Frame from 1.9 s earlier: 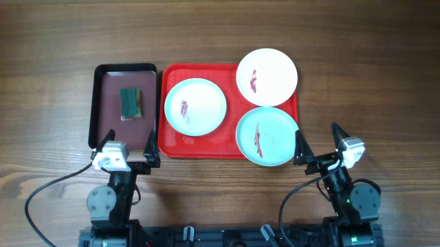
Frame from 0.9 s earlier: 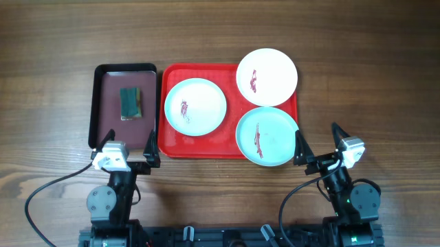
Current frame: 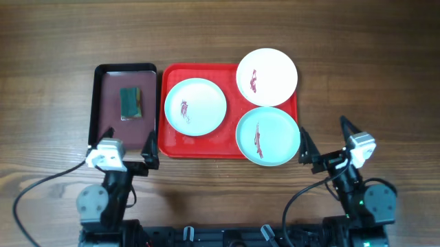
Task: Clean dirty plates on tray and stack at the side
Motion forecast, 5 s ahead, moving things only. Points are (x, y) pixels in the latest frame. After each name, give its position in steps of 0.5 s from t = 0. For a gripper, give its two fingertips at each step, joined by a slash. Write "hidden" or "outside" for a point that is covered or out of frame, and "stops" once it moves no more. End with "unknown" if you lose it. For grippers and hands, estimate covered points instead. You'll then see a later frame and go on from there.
robot's left gripper: (113, 128)/(151, 130) (110, 116)/(148, 114) (119, 104)/(155, 99) (120, 102)/(155, 97) (120, 107)/(153, 97) (120, 108)/(153, 97) (109, 110)/(142, 96) (110, 104)/(136, 95) (119, 104)/(143, 101) (127, 104)/(139, 103) (136, 104)/(136, 104)
robot's right gripper: (303, 126)/(341, 116) (278, 105)/(310, 94) (236, 115)/(264, 108) (216, 87)/(239, 86) (212, 106)/(235, 103) (217, 105)/(221, 104) (221, 106)/(221, 106) stops

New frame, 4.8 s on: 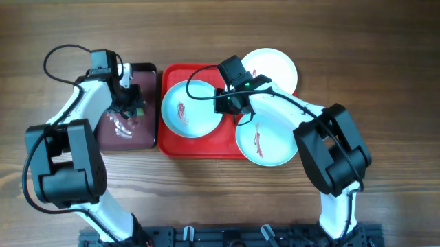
green and yellow sponge: (134, 104) (138, 101) (143, 98) (147, 95) (180, 108) (185, 111) (198, 113) (196, 113) (200, 110) (199, 107) (195, 109)
robot's left gripper: (135, 103)/(135, 103) (134, 105)/(134, 105) (127, 94)/(127, 94) (145, 91)/(145, 91) (180, 104)/(180, 104) (176, 111)/(176, 111) (199, 112)/(199, 112) (179, 101)/(179, 101) (211, 115)/(211, 115) (190, 101)/(190, 101) (192, 116)/(192, 116)

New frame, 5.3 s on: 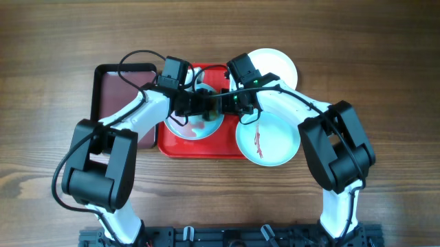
green and yellow sponge: (210, 107) (188, 118) (159, 87) (155, 90) stops
light blue plate: (194, 111) (193, 115) (192, 112) (198, 114) (212, 87) (205, 71) (212, 63) (214, 79) (262, 75) (336, 84) (343, 96)
robot's left gripper: (210, 106)/(210, 106) (186, 117)/(186, 117) (157, 87)/(157, 87) (151, 89)/(151, 89) stops
robot's right gripper: (221, 109)/(222, 109) (220, 110)/(221, 110) (219, 109)/(222, 109) (227, 112)/(227, 112) (245, 87)/(245, 87) (233, 71)/(233, 71) (236, 59)/(236, 59) (226, 86)/(227, 86) (301, 73)/(301, 73) (368, 106)/(368, 106) (354, 118)/(360, 124)

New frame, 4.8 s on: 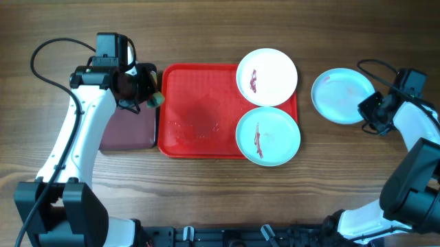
green and yellow sponge: (155, 91) (155, 91) (155, 92) (155, 92) (155, 92) (155, 92) (157, 92) (166, 94) (181, 106) (188, 116) (191, 118)
mint green plate: (268, 136) (268, 136) (267, 136) (266, 137) (244, 132) (210, 119) (206, 114) (205, 113) stops
robot's left gripper: (150, 91)/(150, 91) (150, 92)/(150, 92) (150, 92)/(150, 92) (150, 93)/(150, 92) (150, 93)/(150, 92) (150, 93)/(150, 92) (150, 93)/(150, 93) (163, 89)/(163, 89) (186, 106)/(186, 106) (194, 118)/(194, 118) (206, 107)/(206, 107)
robot's right gripper: (364, 113)/(368, 117) (332, 110)/(337, 114) (294, 139)/(300, 140) (296, 142)/(298, 143) (283, 139)/(284, 139) (238, 124)/(239, 124) (227, 110)/(240, 112) (231, 110)/(233, 110) stops

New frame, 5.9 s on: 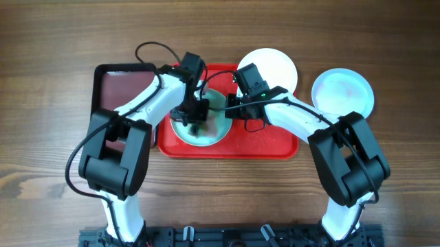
green and yellow sponge: (197, 122) (194, 124) (192, 126) hidden (211, 107) (197, 107) (189, 112) (188, 112) (186, 108) (183, 80) (176, 80)
mint green plate: (201, 117) (199, 114) (200, 107) (202, 104) (195, 112) (186, 118) (184, 122) (188, 117) (192, 115) (191, 119) (200, 113)
white plate: (267, 77) (267, 77) (267, 77) (267, 77) (265, 76) (259, 75) (254, 75) stops
red tray: (228, 110) (228, 110) (228, 110) (228, 110) (227, 111) (223, 112) stops
robot's left gripper: (198, 122)/(198, 122) (211, 129)/(211, 129) (175, 120)/(175, 120) (204, 97)/(204, 97) (215, 108)/(215, 108) (191, 104)/(191, 104) (174, 117)/(174, 117) (176, 126)/(176, 126) (185, 113)/(185, 113) (181, 72)/(181, 72) (176, 74)/(176, 74)
robot's right gripper: (229, 110)/(229, 110) (229, 110)/(229, 110) (227, 110)/(227, 110) (231, 106)/(231, 106) (224, 110)/(224, 110) (214, 114)/(214, 114) (215, 113)/(215, 113) (213, 114)/(219, 113) (220, 115)/(220, 115) (217, 113)/(222, 114) (227, 118)/(227, 118)

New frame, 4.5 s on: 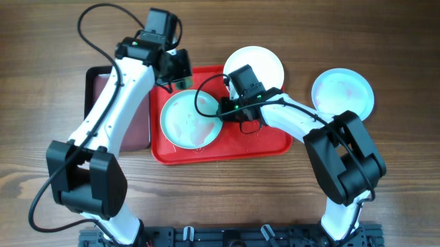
green and yellow sponge: (183, 80) (176, 80) (179, 82) (179, 83) (179, 84) (179, 85) (179, 88) (178, 90) stops
mint green plate: (191, 119) (200, 113) (220, 102) (225, 90) (228, 90) (236, 112) (267, 99) (311, 94) (346, 90) (344, 92) (342, 95)
robot's left gripper: (181, 72)/(181, 72) (176, 74)/(176, 74) (177, 75)/(177, 75) (177, 77)/(177, 77) (177, 77)/(177, 77) (177, 79)/(177, 79) (176, 80)/(177, 80) (176, 82)/(176, 82) stops
robot's right gripper: (217, 113)/(222, 114) (227, 118)/(227, 118) (252, 98)/(252, 98) (245, 90)/(245, 90) (244, 87)/(244, 87) (255, 113)/(255, 113) (311, 96)/(312, 96) (372, 99)/(372, 99) (383, 101)/(384, 102) (372, 106)/(372, 106) (331, 85)/(341, 90)

